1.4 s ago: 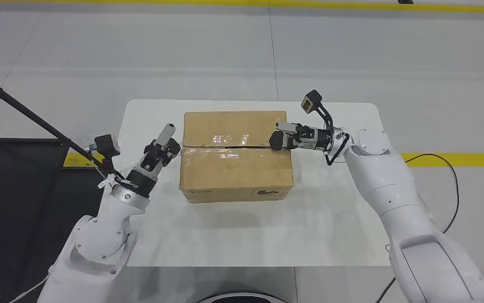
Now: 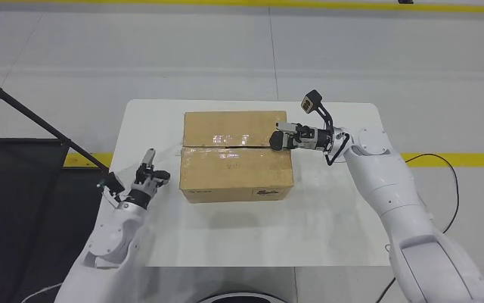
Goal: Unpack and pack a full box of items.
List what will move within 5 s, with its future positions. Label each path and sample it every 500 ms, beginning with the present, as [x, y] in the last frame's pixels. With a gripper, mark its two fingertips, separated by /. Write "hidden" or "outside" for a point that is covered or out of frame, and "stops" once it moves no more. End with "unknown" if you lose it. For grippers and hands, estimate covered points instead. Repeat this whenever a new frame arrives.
clear packing tape strip: [136, 161] [125, 153] [115, 146] [113, 133] [125, 111] [157, 109] [203, 128] [230, 143] [233, 144] stops
robot's left gripper: [163, 174]/[150, 149] [155, 148]/[134, 123] [136, 135]/[112, 116] [147, 126]/[128, 109] [165, 119]/[153, 100] [179, 116]/[173, 97] [200, 118]/[204, 99] [216, 120]/[226, 101] [188, 130]/[194, 113] [191, 169]/[212, 167] [205, 155]/[225, 149]
robot's right gripper: [278, 124]/[271, 141] [278, 124]/[271, 141] [277, 124]/[270, 141] [287, 122]/[276, 136] [296, 117]/[281, 130] [307, 113]/[288, 124] [326, 120]/[302, 129] [331, 123]/[306, 133] [330, 122]/[306, 131] [325, 121]/[301, 131] [325, 123]/[301, 132]

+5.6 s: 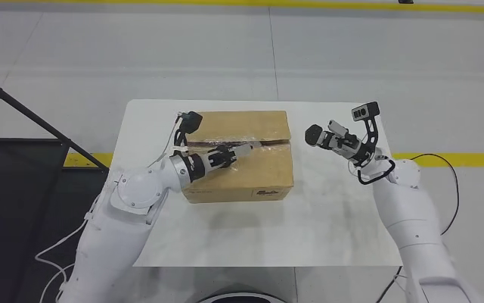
robot's left gripper: [225, 153]/[251, 146] [237, 151]/[262, 145] [221, 148]/[246, 139] [235, 146]/[261, 138] [250, 139]/[276, 130] [261, 132]/[288, 119] [275, 128]/[303, 115] [277, 109]/[300, 89] [191, 98]/[185, 80] [140, 135]/[124, 116] [161, 139]/[151, 119]
robot's right gripper: [332, 122]/[306, 132] [334, 125]/[308, 134] [330, 125]/[305, 134] [331, 125]/[306, 135] [336, 127]/[310, 136] [342, 131]/[315, 139] [345, 135]/[316, 143] [340, 144]/[317, 143] [324, 115]/[299, 130] [298, 120]/[280, 136] [261, 117]/[260, 138]

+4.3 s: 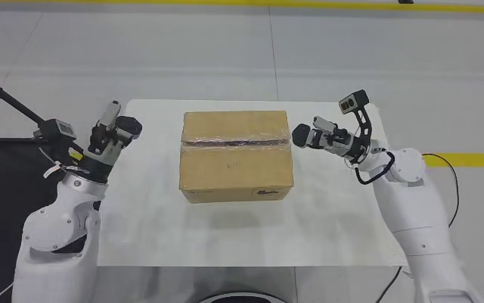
robot's left gripper: [133, 121]/[113, 103] [157, 139]/[146, 119] [167, 141]/[159, 122] [179, 145]/[173, 126] [179, 146]/[170, 128] [153, 149]/[135, 130] [157, 152]/[141, 133] [159, 153]/[144, 134] [165, 151]/[153, 132] [167, 149]/[156, 130] [168, 149]/[157, 129]
robot's right gripper: [316, 119]/[293, 133] [269, 120]/[264, 137] [265, 115]/[267, 139] [256, 117]/[262, 142] [224, 119]/[236, 144] [196, 120]/[213, 144] [182, 120]/[197, 145] [194, 123]/[207, 147] [226, 120]/[231, 145] [260, 116]/[258, 142] [296, 110]/[283, 137]

